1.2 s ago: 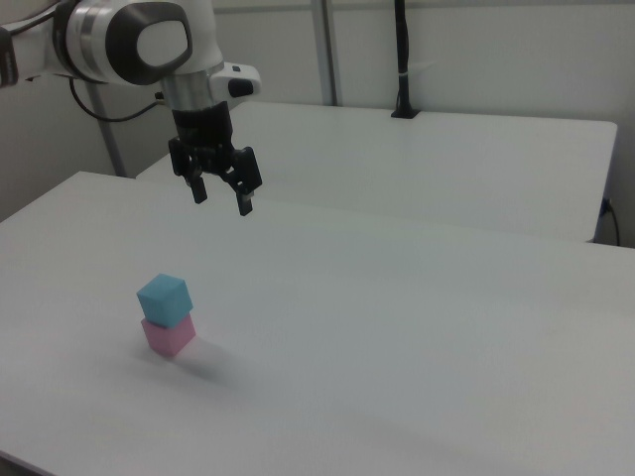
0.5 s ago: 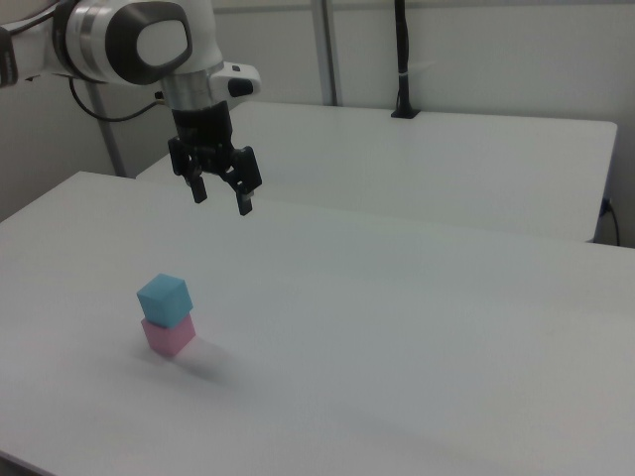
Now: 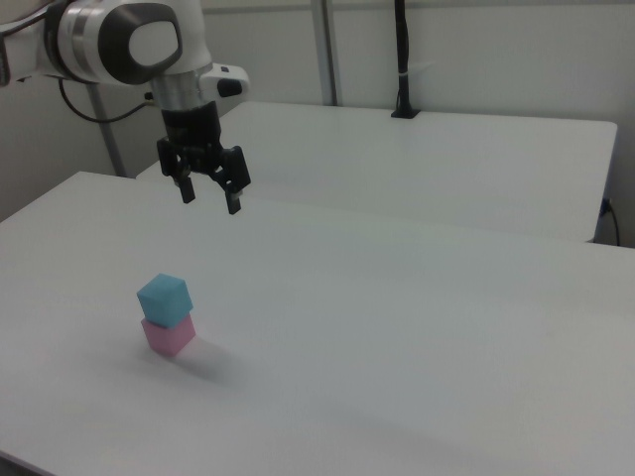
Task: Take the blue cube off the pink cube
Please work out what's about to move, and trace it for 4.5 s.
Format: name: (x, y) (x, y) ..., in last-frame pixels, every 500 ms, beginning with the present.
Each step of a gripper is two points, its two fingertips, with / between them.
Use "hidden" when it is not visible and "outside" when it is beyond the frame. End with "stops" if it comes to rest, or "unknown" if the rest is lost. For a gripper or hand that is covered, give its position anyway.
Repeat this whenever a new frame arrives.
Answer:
blue cube: (165, 300) (165, 300) (165, 300) (165, 300) (165, 300) (166, 298) (170, 286) (175, 274) (179, 263) (179, 263)
gripper: (235, 212)/(193, 203) (187, 238)/(146, 232) (172, 289)/(135, 284) (177, 292)/(140, 288) (174, 275)/(136, 271) (180, 301)/(143, 299) (177, 264)/(154, 263) (193, 265)/(173, 263) (197, 255)/(163, 253) (214, 195)/(177, 190)

